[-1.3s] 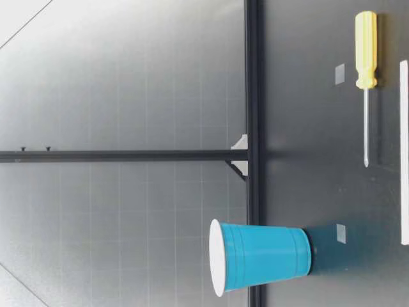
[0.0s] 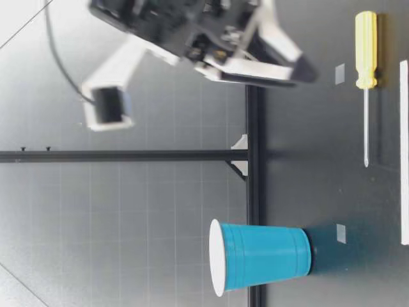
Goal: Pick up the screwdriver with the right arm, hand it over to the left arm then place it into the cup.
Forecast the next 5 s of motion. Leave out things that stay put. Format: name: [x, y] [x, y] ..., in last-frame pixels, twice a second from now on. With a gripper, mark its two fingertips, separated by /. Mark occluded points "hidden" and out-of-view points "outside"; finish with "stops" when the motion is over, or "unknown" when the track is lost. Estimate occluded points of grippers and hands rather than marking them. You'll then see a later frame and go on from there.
yellow-handled screwdriver: [366, 81] [366, 81] [367, 81] [322, 96] [204, 134] [135, 170] [121, 189] [125, 196] [133, 203] [152, 214] [190, 232]
right gripper: [317, 76]/[296, 84] [372, 74]/[347, 81] [387, 74]/[366, 79] [336, 93]/[328, 94] [214, 137]/[215, 135] [144, 176]/[149, 171] [130, 196]/[134, 189] [126, 196]/[133, 189] [120, 190]/[132, 184] [111, 180]/[126, 174] [96, 162]/[113, 159]
left gripper: outside outside outside outside [77, 277]/[90, 264] [69, 233]/[84, 226] [58, 194]/[73, 190] [61, 190]/[73, 187] [73, 195]/[81, 193] [93, 203]/[98, 203] [123, 219]/[127, 219]

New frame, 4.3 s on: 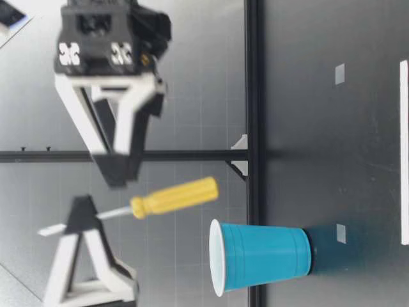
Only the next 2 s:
yellow-handled screwdriver: [137, 207] [175, 225] [213, 243] [244, 259] [249, 266]
right gripper: [117, 187]/[132, 180] [102, 169]/[118, 165] [87, 152]/[105, 150] [75, 136]/[94, 137] [75, 130]/[94, 132]
left gripper: [81, 197]/[86, 196] [111, 213]/[115, 213] [142, 229]/[145, 229] [159, 239]/[162, 240] [123, 231]/[126, 233]

